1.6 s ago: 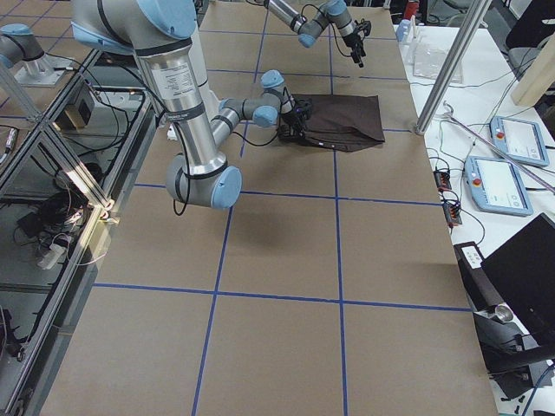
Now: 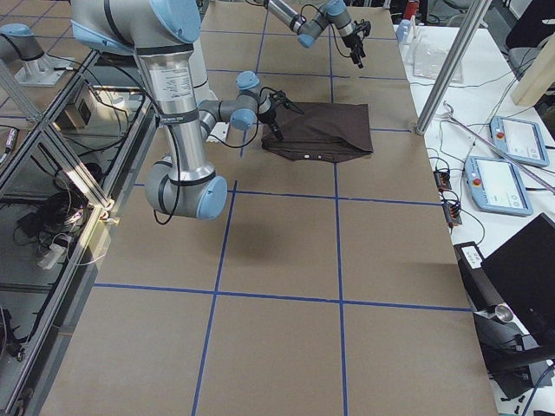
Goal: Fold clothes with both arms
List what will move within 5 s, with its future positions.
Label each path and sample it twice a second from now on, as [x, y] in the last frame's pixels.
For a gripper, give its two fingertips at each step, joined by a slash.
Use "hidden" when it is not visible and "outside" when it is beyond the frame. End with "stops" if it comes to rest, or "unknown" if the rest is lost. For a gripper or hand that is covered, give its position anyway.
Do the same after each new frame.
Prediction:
robot's left gripper: [363, 59]/[361, 69] [363, 59]/[361, 69] [363, 59]/[361, 69] [363, 59]/[360, 70] [362, 60]/[360, 70] [362, 60]/[360, 70] [362, 61]/[359, 70] [334, 67]/[333, 71] [290, 82]/[293, 82] [269, 98]/[273, 100] [264, 105]/[268, 108]
robot's right gripper: [276, 130]/[282, 140] [274, 133]/[278, 139] [271, 136]/[274, 139] [274, 136]/[274, 136] [271, 145]/[271, 145] [266, 150]/[266, 150] [269, 134]/[272, 147] [283, 119]/[285, 139] [291, 118]/[291, 138] stops

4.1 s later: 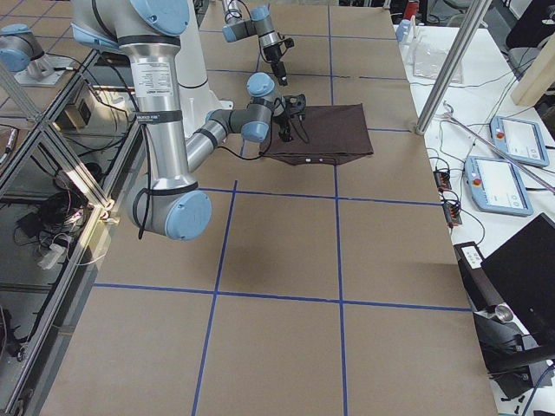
robot's left gripper: [283, 86]/[286, 87] [267, 101]/[270, 103] [264, 106]/[268, 109] [265, 109]/[268, 112] [265, 110]/[267, 112] [263, 111]/[264, 111] stops
robot's right gripper: [292, 119]/[291, 139] [293, 120]/[293, 141] [294, 122]/[293, 142] [293, 123]/[293, 143] [294, 123]/[293, 143] [295, 124]/[293, 144] [295, 125]/[289, 139] [287, 132]/[281, 143] [283, 143]/[277, 154] [280, 149]/[275, 159] [278, 150]/[273, 160]

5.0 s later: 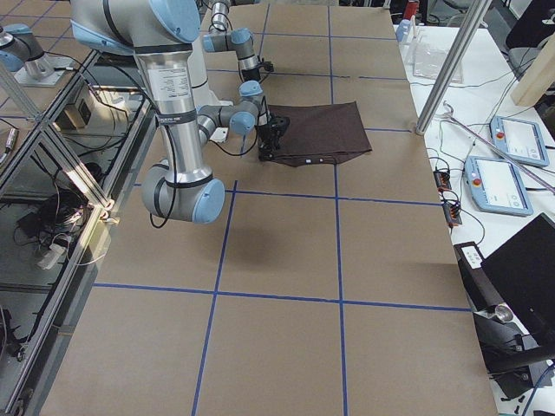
dark brown shirt: [316, 133] [316, 133] [316, 133] [314, 133] [311, 129] [294, 119] [287, 115] [291, 118] [294, 121] [296, 123] [298, 125]
robot's left gripper: [261, 110]/[261, 110] [261, 110]/[261, 110] [261, 110]/[261, 110] [261, 110]/[261, 110] [265, 98]/[265, 98] [262, 67]/[262, 67] [265, 62]/[265, 62] [287, 65]/[287, 65] [303, 78]/[303, 79] [310, 91]/[310, 91] [311, 94]/[311, 95]
robot's right gripper: [278, 150]/[273, 160] [276, 153]/[271, 162] [275, 154]/[271, 161] [273, 155]/[273, 155] [272, 139]/[271, 140] [259, 119]/[259, 119] [254, 118]/[254, 118] [270, 120]/[270, 121] [292, 125]/[292, 125] [306, 135]/[306, 136] [307, 138]/[307, 138]

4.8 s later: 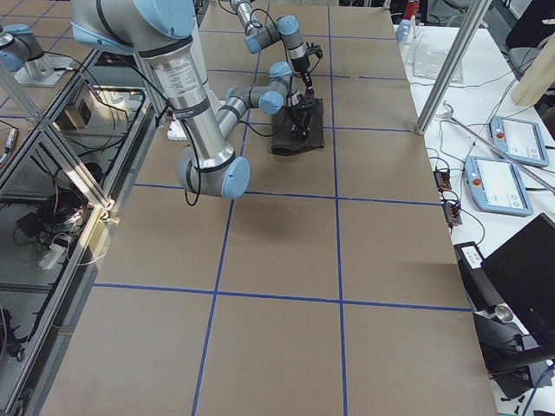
robot's left gripper: [311, 94]/[311, 94] [311, 95]/[311, 95] [312, 90]/[312, 93] [315, 80]/[315, 88] stops
robot's right gripper: [307, 137]/[307, 138] [308, 138]/[308, 139] [311, 134]/[308, 140] [306, 119]/[301, 133] [298, 124]/[298, 137] [297, 126]/[296, 138] [295, 124]/[294, 137] [295, 125]/[292, 138] [302, 128]/[300, 140] [321, 130]/[319, 142] [343, 131]/[340, 144]

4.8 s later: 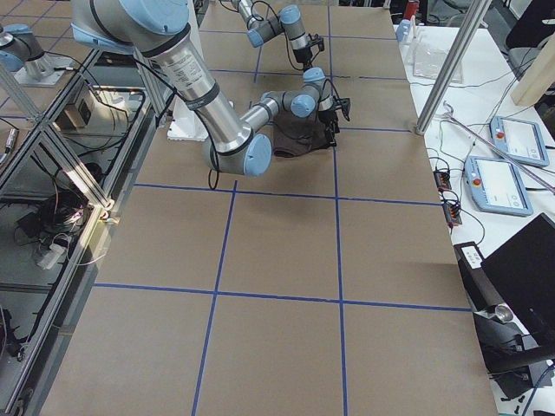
robot's left gripper: [313, 81]/[313, 88] [313, 87]/[313, 96] [314, 94]/[314, 104] [310, 97]/[310, 107] [306, 100]/[305, 111] [316, 98]/[317, 109] [332, 94]/[334, 106] [343, 84]/[344, 94] stops
robot's right gripper: [338, 133]/[335, 146] [349, 126]/[347, 139] [345, 124]/[343, 139] [345, 125]/[342, 139] [344, 125]/[342, 139] [345, 125]/[342, 139] [343, 123]/[341, 137] [330, 115]/[328, 130] [311, 110]/[307, 122] [306, 109]/[301, 121] [306, 114]/[302, 127]

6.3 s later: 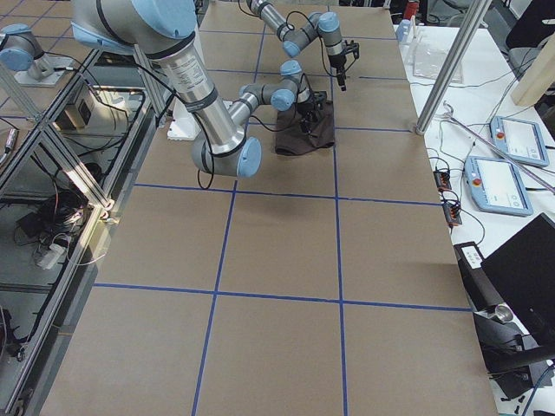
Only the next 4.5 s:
robot's left gripper: [344, 81]/[344, 91] [342, 80]/[342, 90] [340, 79]/[340, 89] [328, 66]/[325, 76] [324, 27]/[318, 37] outside/[319, 9] outside/[311, 2] outside stops
robot's right gripper: [316, 123]/[311, 136] [338, 133]/[334, 145] [351, 128]/[348, 142] [345, 141]/[345, 157] [336, 197]/[344, 218] [297, 264]/[301, 292] [283, 274]/[283, 305] stops

